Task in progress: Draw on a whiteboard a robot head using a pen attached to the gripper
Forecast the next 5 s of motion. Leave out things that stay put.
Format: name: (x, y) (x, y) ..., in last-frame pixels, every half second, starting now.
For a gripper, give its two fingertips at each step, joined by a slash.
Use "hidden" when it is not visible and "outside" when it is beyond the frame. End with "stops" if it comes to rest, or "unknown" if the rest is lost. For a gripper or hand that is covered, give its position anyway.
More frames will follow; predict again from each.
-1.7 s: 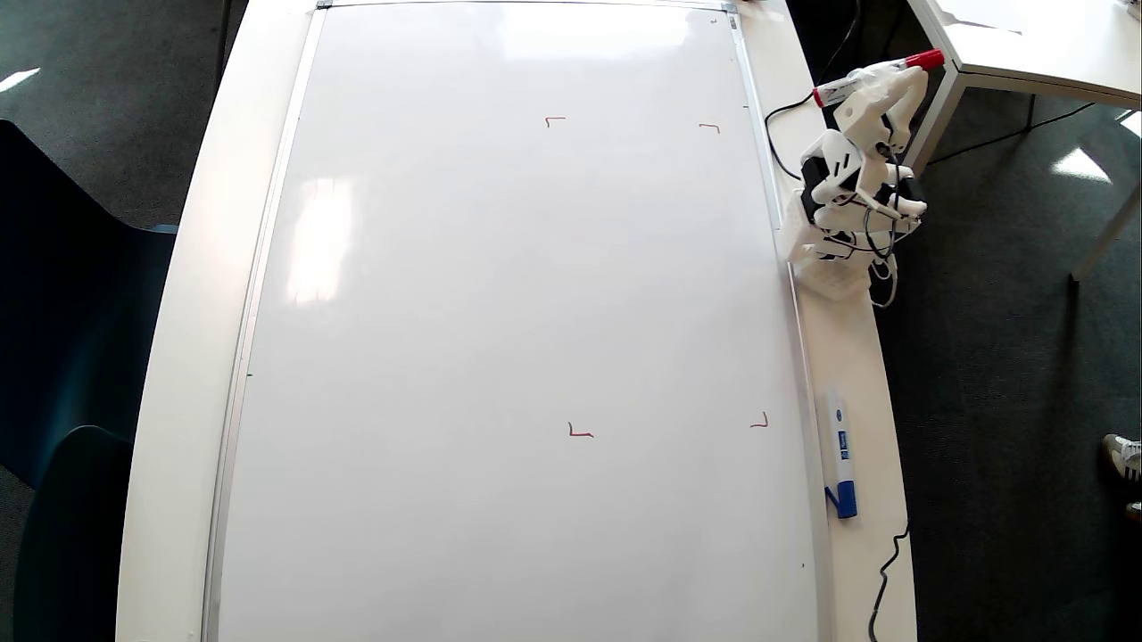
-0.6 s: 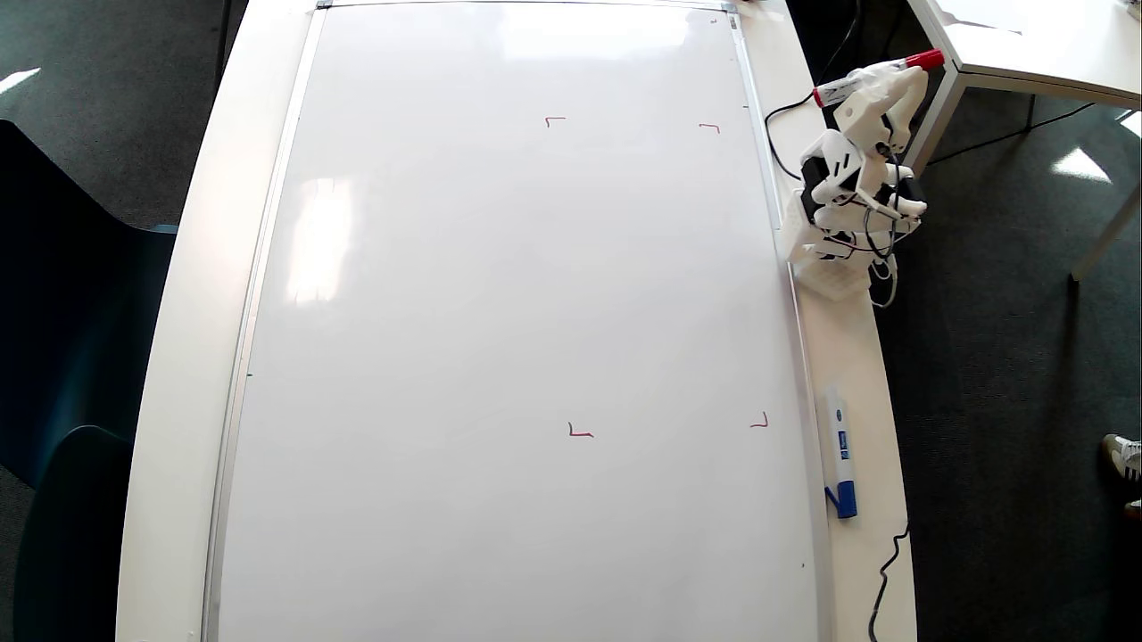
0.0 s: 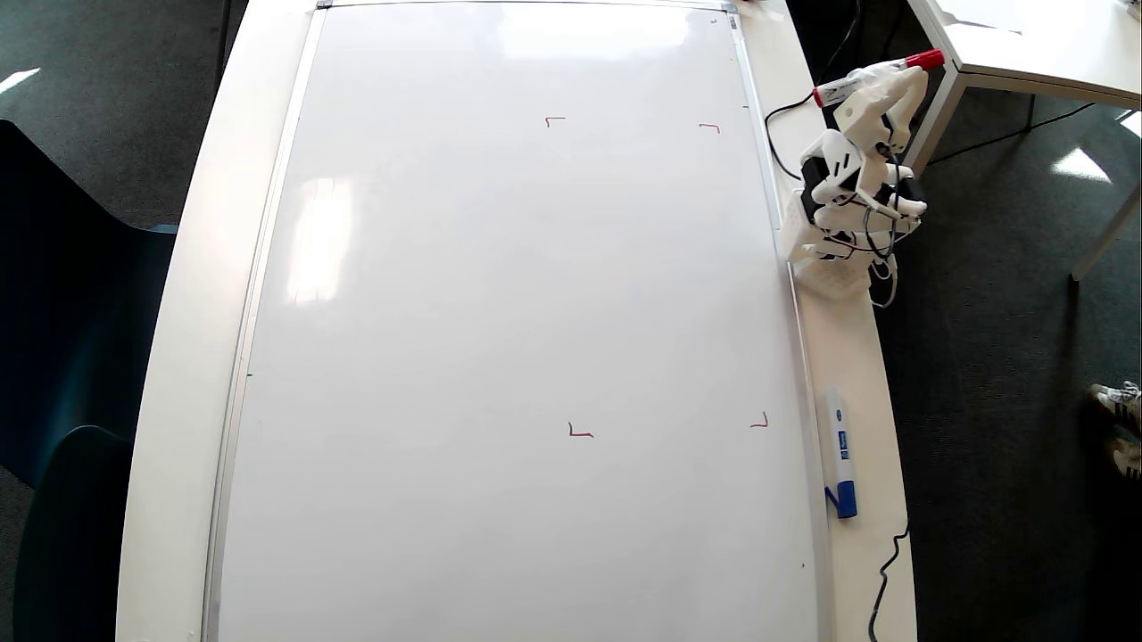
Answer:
red marker pen: (871, 80) (871, 80) (871, 80) (871, 80) (871, 80) (871, 80) (859, 77) (833, 72) (805, 67) (774, 73) (735, 124)
red marker cap: (926, 61) (926, 61) (950, 52) (990, 38) hidden hidden hidden hidden hidden hidden hidden
gripper: (922, 71)/(922, 70) (922, 71)/(922, 70) (922, 71)/(922, 70) (922, 71)/(922, 70) (922, 71)/(922, 70) (922, 71)/(922, 70) (911, 66)/(911, 66) (844, 58)/(844, 57) (785, 26)/(785, 26) (723, 70)/(723, 70) (697, 158)/(697, 157)

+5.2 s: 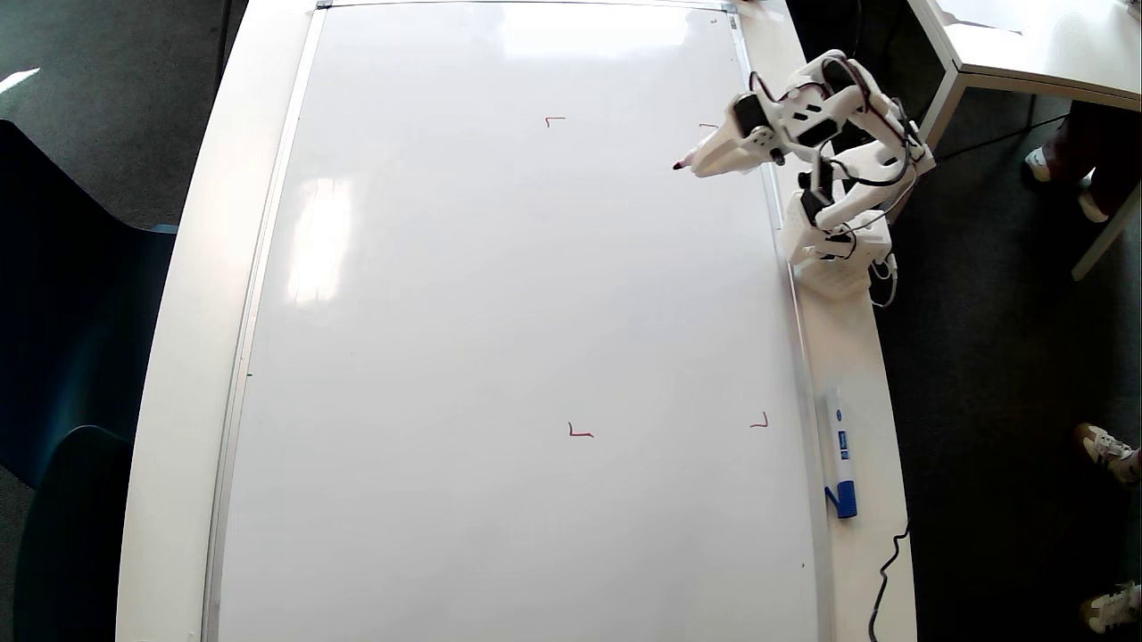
red marker pen: (719, 144) (680, 192) (642, 223) (614, 232) (602, 246) (593, 256) (592, 260) (600, 261) (628, 259) (661, 254) (682, 247)
gripper: (687, 175)/(687, 175) (658, 246)/(658, 246) (608, 263)/(608, 263) (587, 277)/(587, 276) (581, 294)/(581, 294) (567, 301)/(567, 301) (570, 308)/(570, 308) (580, 310)/(580, 310) (614, 310)/(614, 310) (654, 302)/(654, 302) (678, 298)/(677, 298)

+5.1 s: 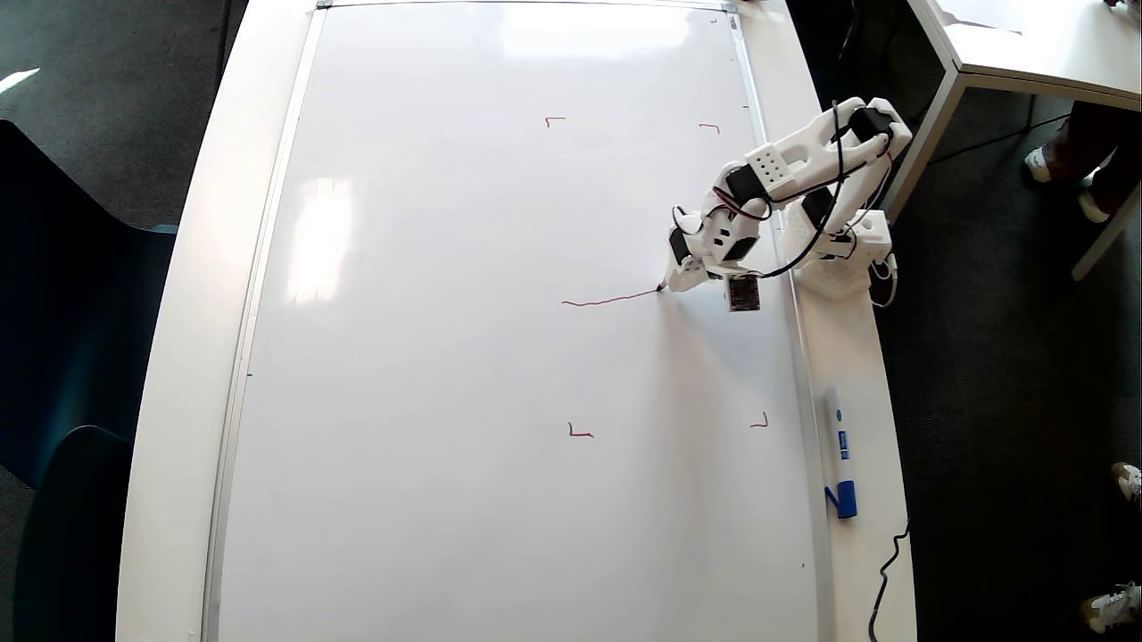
red marker pen: (685, 246) (714, 239) (708, 228) (702, 184) (703, 153) (701, 144) (682, 141) (635, 146) (601, 144) (599, 159) (597, 198)
gripper: (681, 297)/(681, 296) (710, 287)/(710, 287) (704, 275)/(704, 275) (697, 233)/(697, 233) (696, 200)/(696, 200) (697, 193)/(697, 193) (673, 191)/(673, 191) (620, 192)/(620, 192) (588, 192)/(588, 192) (584, 208)/(584, 207) (583, 249)/(583, 249)

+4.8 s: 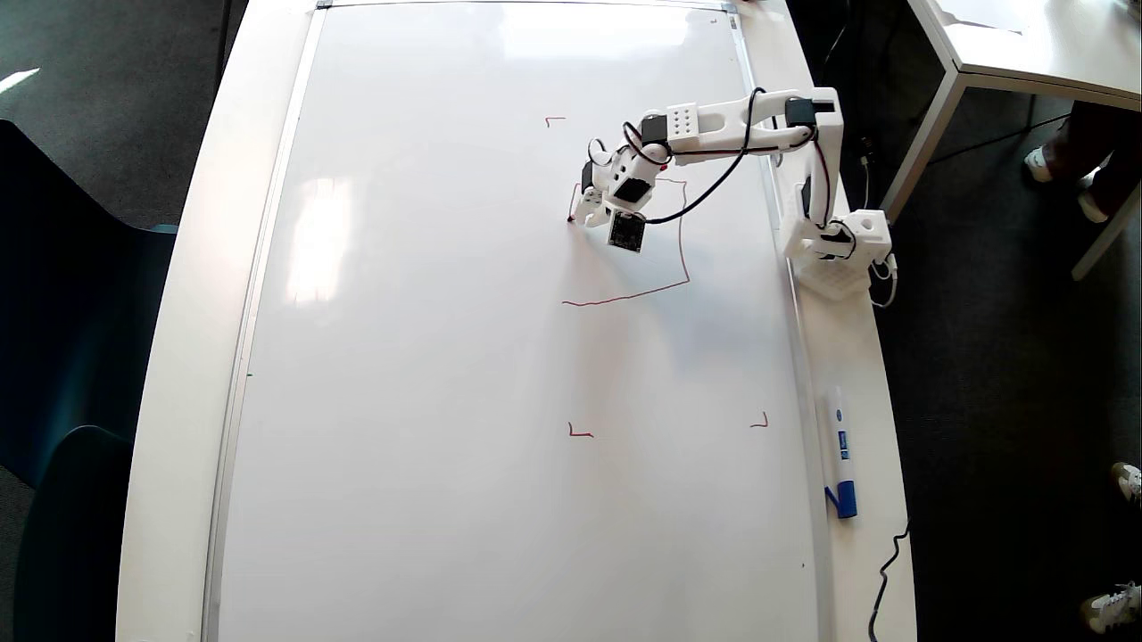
red marker pen: (596, 180) (598, 225) (602, 245) (603, 257) (600, 239) (612, 240) (625, 240) (637, 238) (650, 236) (653, 227) (649, 213)
gripper: (582, 231)/(582, 231) (586, 276)/(586, 275) (590, 308)/(590, 308) (585, 308)/(585, 308) (583, 283)/(583, 283) (608, 284)/(608, 284) (600, 292)/(600, 292) (601, 293)/(601, 293) (638, 286)/(638, 286) (645, 276)/(644, 276) (640, 255)/(640, 255)

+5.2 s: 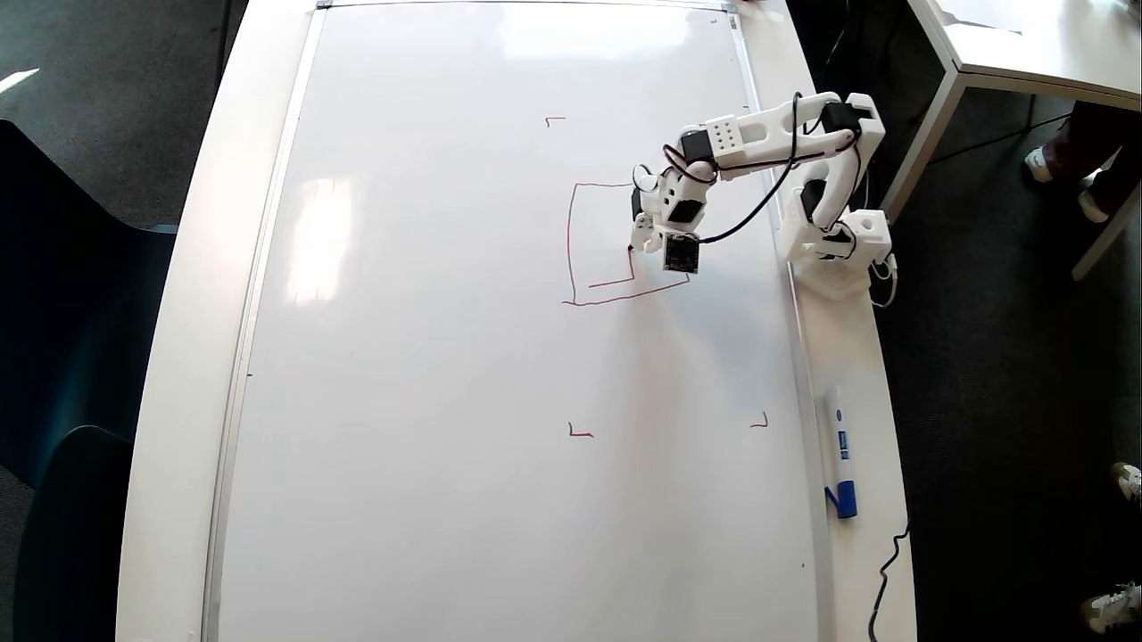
red marker pen: (648, 207) (619, 207) (623, 228) (625, 241) (612, 214) (617, 187) (617, 189) (622, 191) (643, 189) (645, 178) (648, 167)
gripper: (639, 255)/(639, 255) (606, 256)/(606, 256) (610, 279)/(610, 279) (609, 289)/(609, 289) (596, 263)/(596, 263) (606, 236)/(606, 236) (607, 238)/(607, 237) (607, 239)/(607, 239) (637, 239)/(637, 239) (638, 220)/(638, 219) (640, 203)/(640, 203)

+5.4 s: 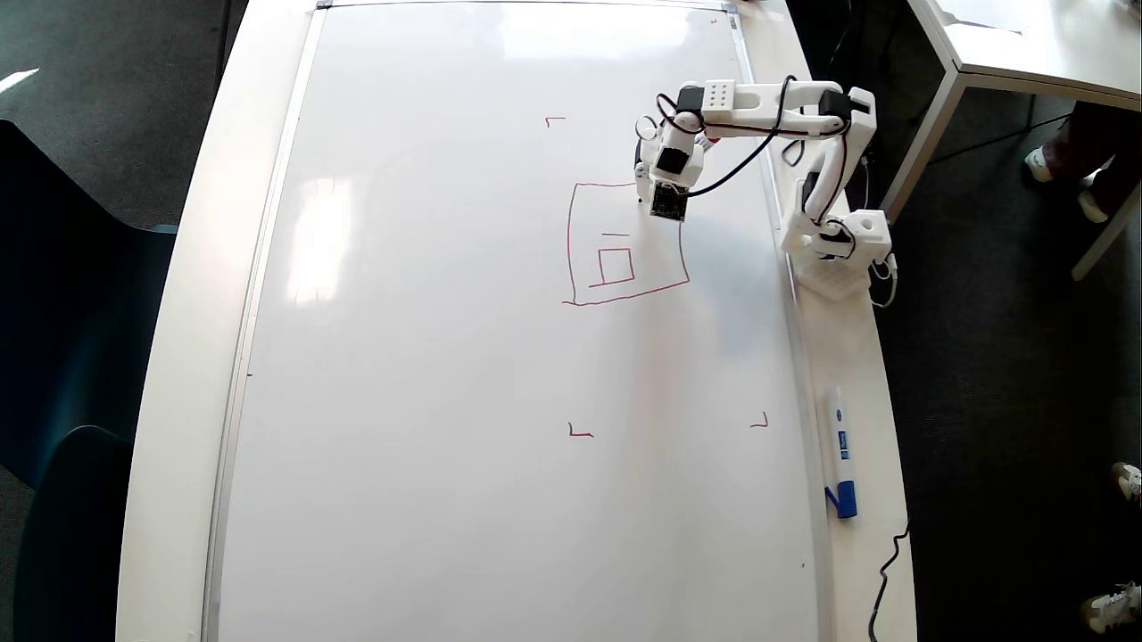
red marker pen: (649, 159) (631, 157) (618, 163) (616, 182) (616, 189) (639, 189) (643, 190) (639, 191) (639, 184) (640, 168) (642, 159)
gripper: (641, 205)/(641, 204) (621, 202)/(621, 202) (607, 205)/(607, 205) (605, 231)/(605, 231) (604, 237)/(604, 237) (628, 231)/(628, 231) (633, 235)/(633, 235) (628, 237)/(628, 237) (628, 230)/(628, 229) (629, 212)/(629, 212) (631, 201)/(631, 201)

